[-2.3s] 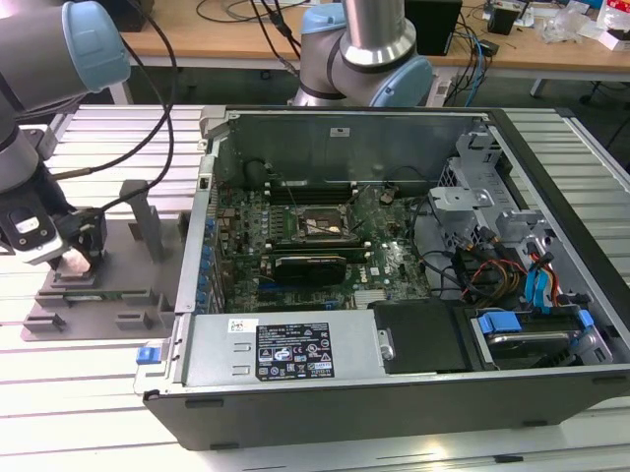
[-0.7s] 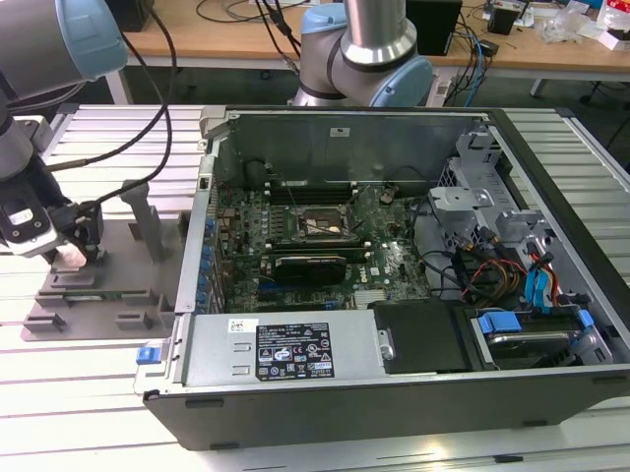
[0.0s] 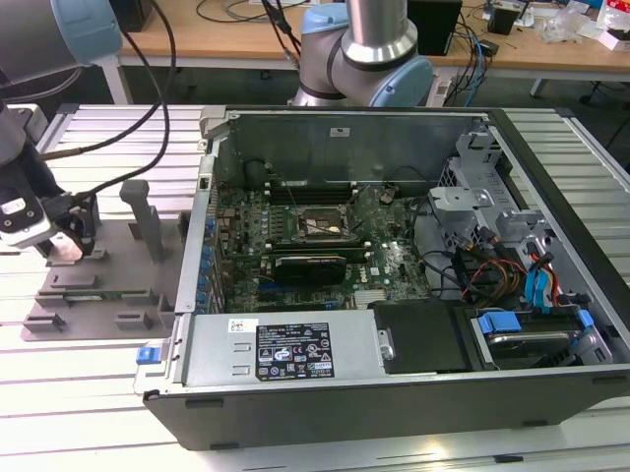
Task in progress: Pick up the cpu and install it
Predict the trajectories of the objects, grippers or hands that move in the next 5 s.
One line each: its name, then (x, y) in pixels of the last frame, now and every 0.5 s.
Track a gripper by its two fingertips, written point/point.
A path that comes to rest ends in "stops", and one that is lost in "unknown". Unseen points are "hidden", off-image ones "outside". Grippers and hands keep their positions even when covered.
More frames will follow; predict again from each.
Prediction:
square silver CPU: (65, 253) (61, 248) (58, 244) (55, 240) (51, 234) (47, 228) (44, 223) (40, 218) (36, 213) (32, 208) (29, 203)
gripper: (93, 254)/(60, 256) (92, 251)/(58, 253) (88, 246)/(54, 248) (85, 241)/(50, 244) (82, 236)/(46, 238) (79, 231)/(42, 233) (76, 226)/(39, 228) (73, 221)/(35, 224) (69, 215)/(31, 218) (67, 212)/(28, 214) (63, 206)/(24, 208)

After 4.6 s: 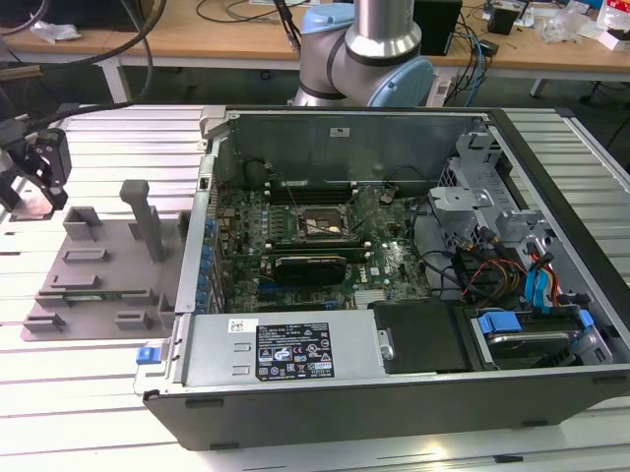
square silver CPU: (31, 206) (28, 202) (25, 197) (22, 192) (18, 184) (13, 177) (9, 170) (7, 166) (5, 162) (4, 158) (8, 155)
gripper: (66, 211)/(28, 213) (63, 205)/(24, 208) (60, 201)/(20, 204) (58, 197)/(18, 200) (53, 190)/(12, 192) (49, 184)/(8, 186) (45, 178)/(3, 180) (41, 171)/outside (37, 165)/outside (38, 164)/outside (49, 164)/(5, 166)

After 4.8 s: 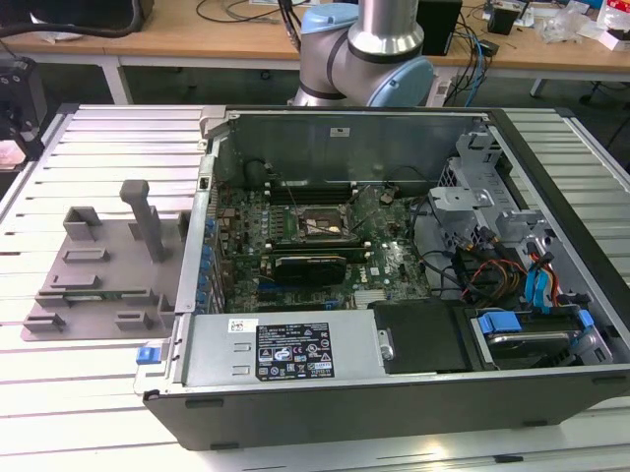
square silver CPU: (3, 155) (16, 155) (28, 155) (41, 155) (55, 155) (65, 154) (77, 154) (89, 154) (99, 154) (114, 154) (130, 154)
gripper: (44, 164)/outside (56, 164)/(12, 166) (67, 164)/(24, 166) (80, 163)/(36, 166) (89, 163)/(46, 166) (103, 163)/(60, 165) (113, 163)/(70, 165) (123, 163)/(80, 165) (134, 163)/(92, 165) (147, 162)/(105, 165) (160, 162)/(118, 164)

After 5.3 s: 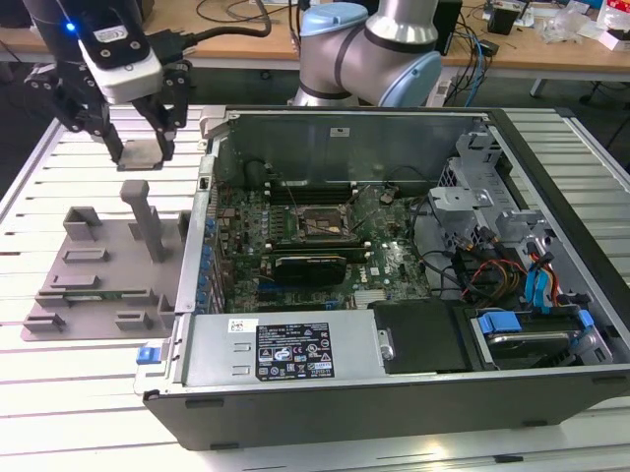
square silver CPU: (141, 154) (162, 154) (185, 153) (210, 153) (230, 153) (250, 153) (265, 153) (283, 153) (303, 153) (322, 153) (332, 158)
gripper: (170, 162)/(129, 164) (192, 162)/(151, 164) (215, 161)/(174, 163) (237, 161)/(197, 163) (259, 160)/(219, 162) (273, 160)/(233, 162) (290, 160)/(250, 162) (313, 159)/(274, 161) (327, 159)/(288, 161) (345, 159)/(306, 161) (353, 163)/(314, 165)

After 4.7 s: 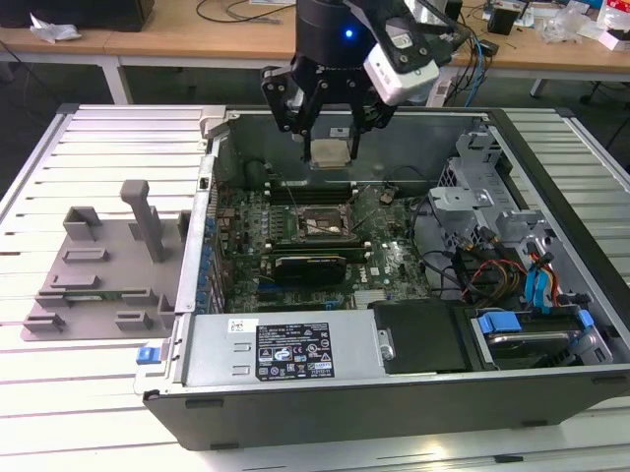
square silver CPU: (330, 153) (333, 161) (334, 166) (333, 169) (332, 172) (331, 174) (330, 174) (329, 177) (327, 182) (326, 186) (326, 189)
gripper: (351, 159)/(313, 161) (353, 168)/(315, 170) (352, 171)/(315, 173) (351, 172)/(315, 175) (350, 176)/(314, 178) (348, 178)/(313, 180) (346, 177)/(313, 179) (345, 178)/(312, 180) (344, 185)/(311, 187) (342, 188)/(311, 190) (341, 193)/(310, 195)

